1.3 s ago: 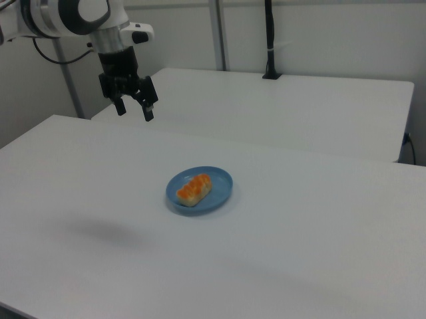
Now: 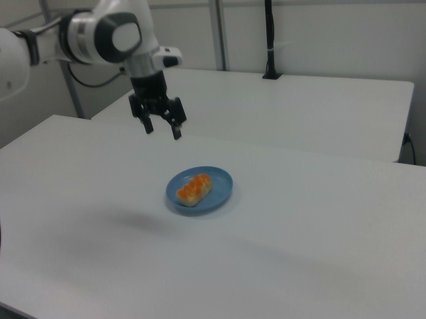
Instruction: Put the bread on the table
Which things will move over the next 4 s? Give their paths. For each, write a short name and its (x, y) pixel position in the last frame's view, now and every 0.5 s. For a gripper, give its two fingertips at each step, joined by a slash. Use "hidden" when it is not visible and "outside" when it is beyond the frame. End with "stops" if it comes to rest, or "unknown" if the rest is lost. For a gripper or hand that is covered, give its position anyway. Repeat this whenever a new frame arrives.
orange-topped bread roll: (194, 190) (194, 190) (194, 190) (192, 188) (187, 181) (169, 176) (127, 177) (127, 182) (126, 185)
gripper: (177, 138)/(151, 133) (201, 175)/(177, 169) (209, 190)/(187, 183) (207, 195)/(190, 189) (201, 185)/(193, 182) (178, 176)/(168, 174) (134, 179)/(122, 177) (141, 179)/(118, 177) (134, 135)/(109, 133)

